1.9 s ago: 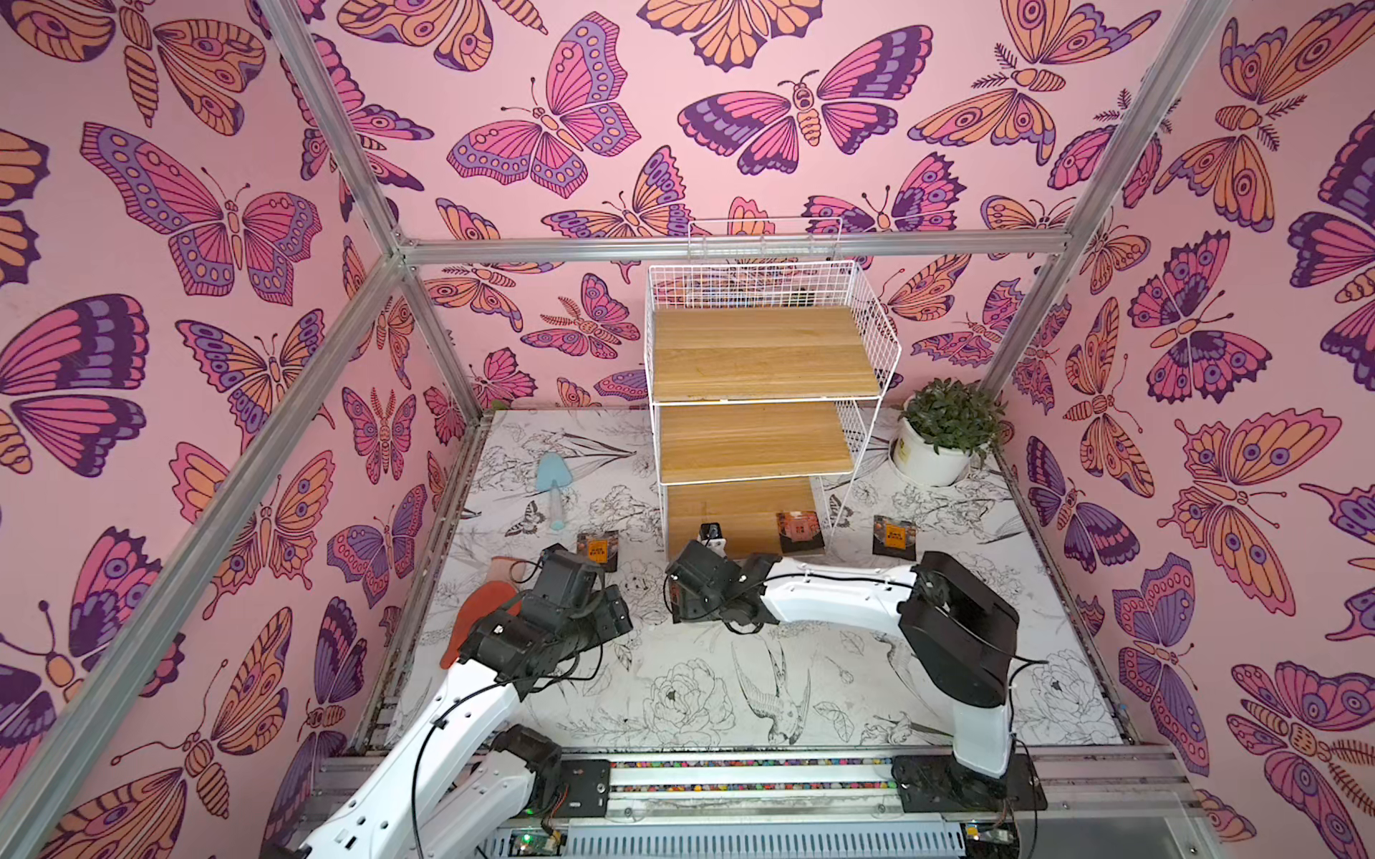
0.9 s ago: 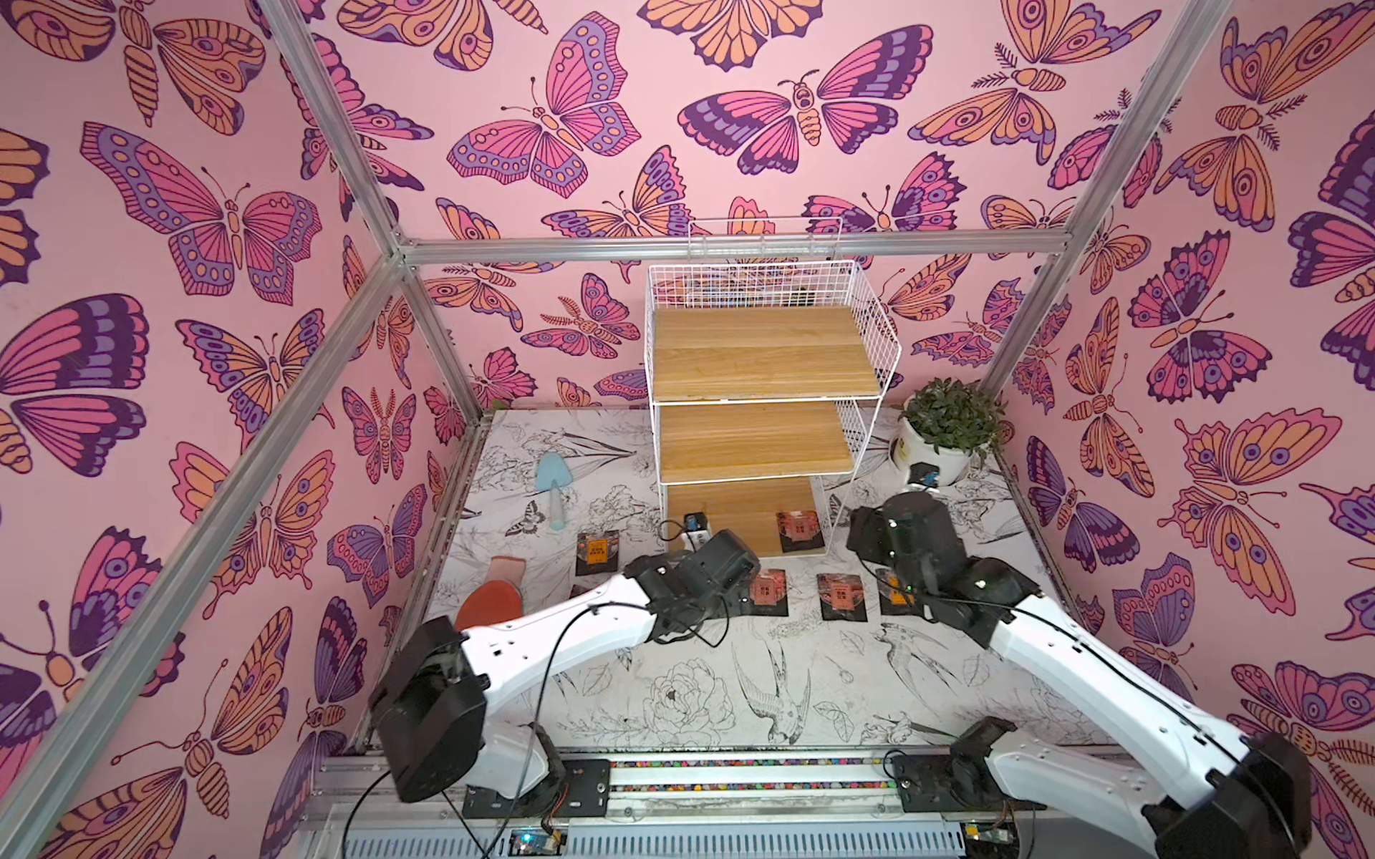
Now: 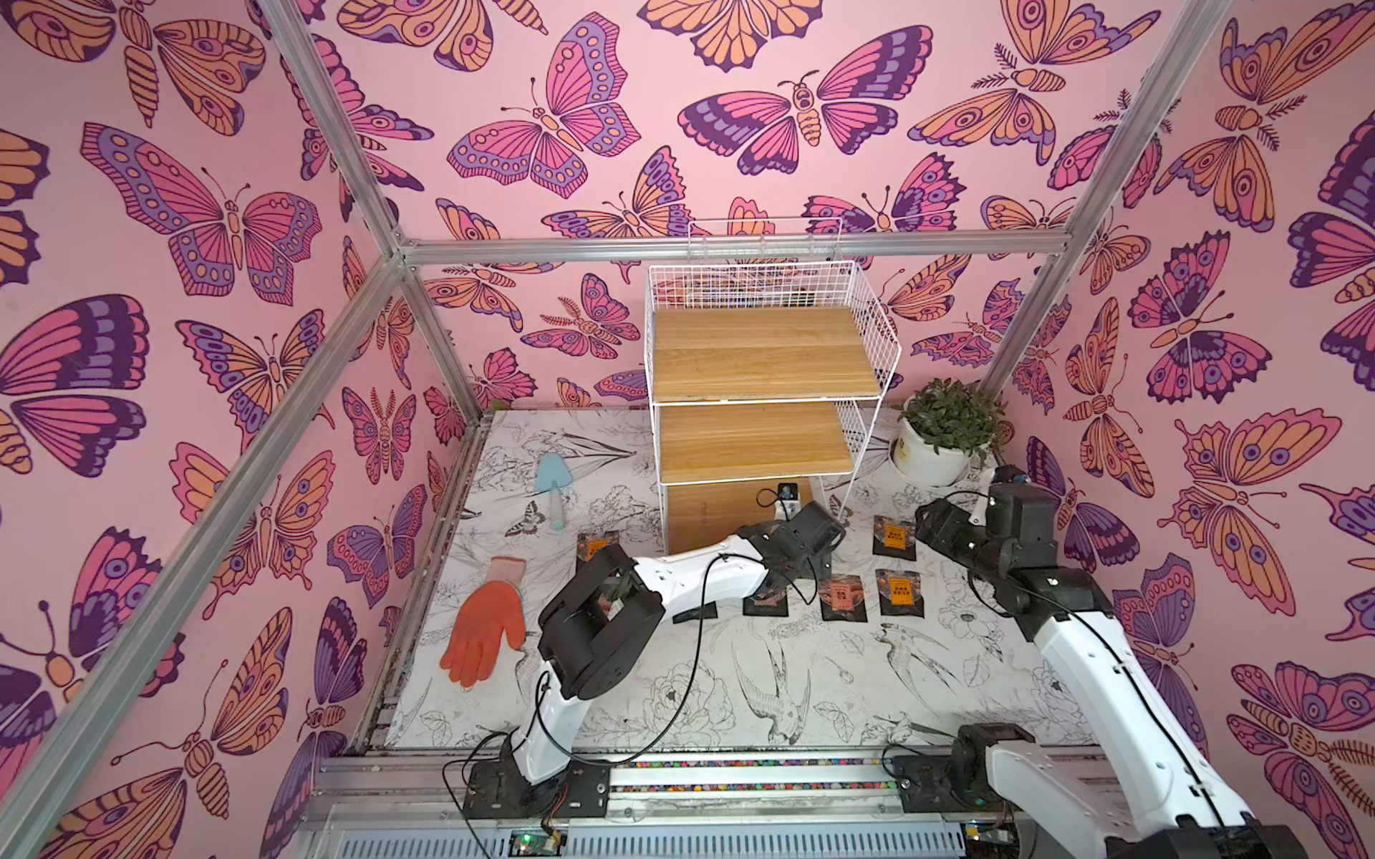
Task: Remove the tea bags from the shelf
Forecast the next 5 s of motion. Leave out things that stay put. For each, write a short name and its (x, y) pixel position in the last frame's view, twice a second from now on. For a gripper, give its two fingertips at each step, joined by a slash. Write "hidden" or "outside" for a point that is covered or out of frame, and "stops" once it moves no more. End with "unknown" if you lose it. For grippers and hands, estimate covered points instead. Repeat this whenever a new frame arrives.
robot's left gripper: (774, 551)/(821, 553) (775, 543)/(822, 545) (783, 536)/(829, 541) (774, 538)/(819, 544) (762, 539)/(804, 544) (775, 534)/(820, 538) (779, 535)/(824, 540) (773, 532)/(815, 539) (774, 536)/(805, 542) (783, 540)/(792, 542) (783, 551)/(784, 551)

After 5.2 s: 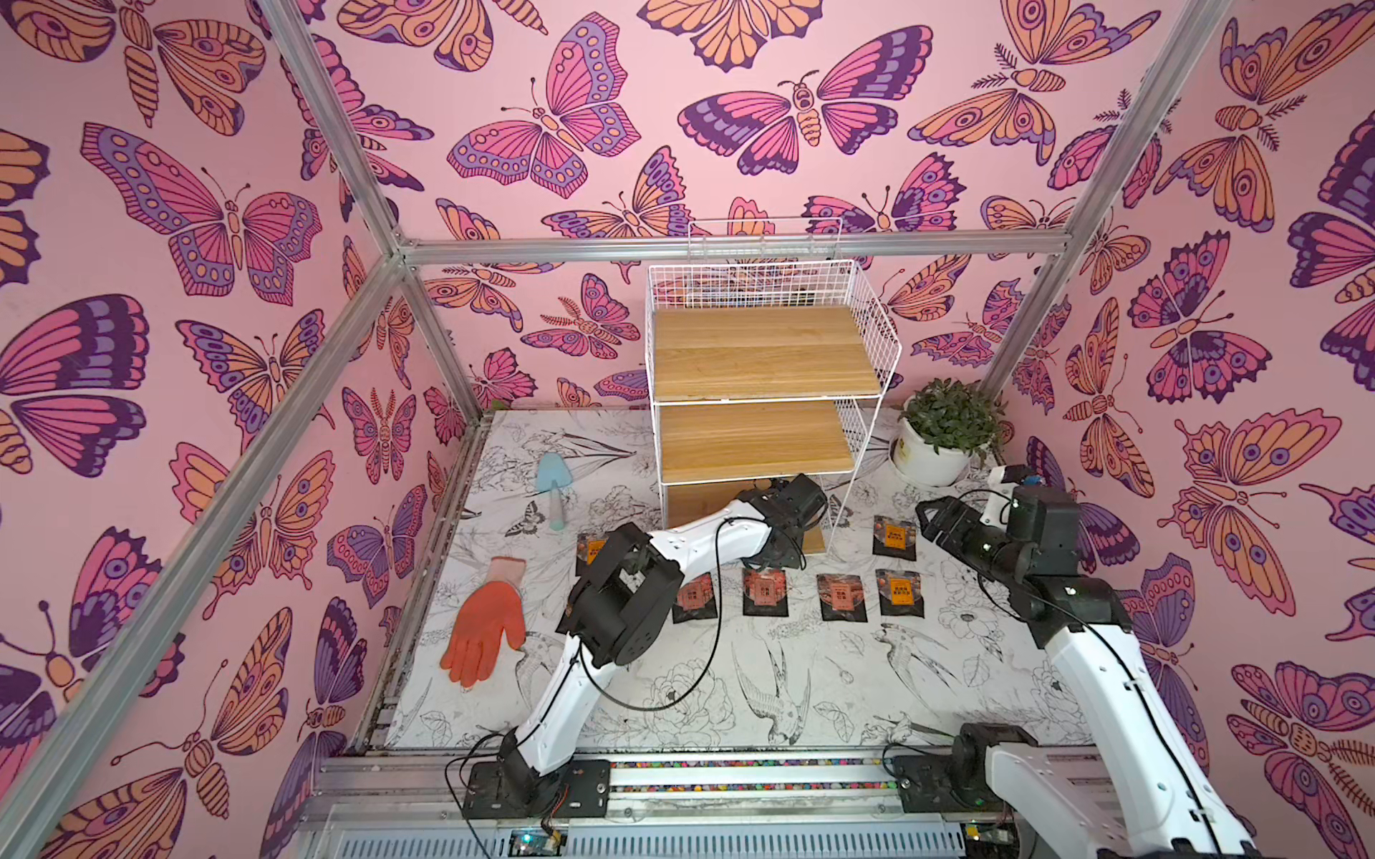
robot's left gripper: (775, 555)/(776, 556) (752, 584)/(752, 585) (705, 676)/(706, 676) (691, 700)/(692, 700) (669, 699)/(706, 699) (646, 688)/(679, 685) (621, 696)/(667, 686) (641, 698)/(685, 691) (650, 694)/(694, 689) (671, 685)/(714, 681) (662, 680)/(717, 674)
robot's right gripper: (919, 506)/(952, 528) (911, 524)/(942, 546) (897, 526)/(925, 548) (893, 527)/(921, 548) (893, 530)/(922, 550) (896, 530)/(925, 550) stops

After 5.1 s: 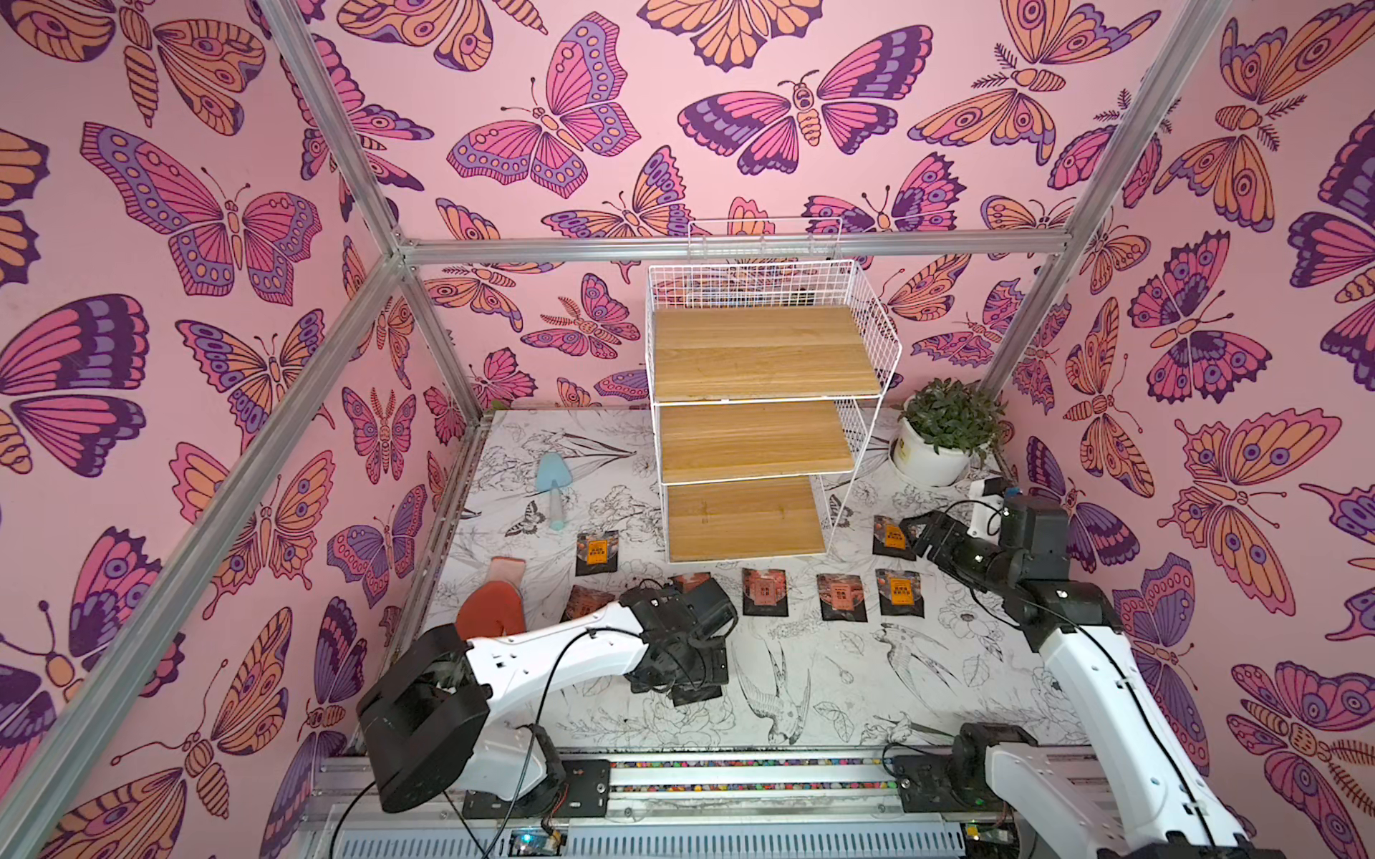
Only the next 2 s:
robot's left gripper: (658, 678)/(716, 672) (599, 580)/(661, 585) (500, 558)/(558, 546) (527, 540)/(579, 532) (526, 534)/(578, 525)
robot's right gripper: (902, 523)/(933, 544) (924, 515)/(971, 542) (944, 519)/(999, 543) (913, 531)/(968, 542) (912, 519)/(967, 528)

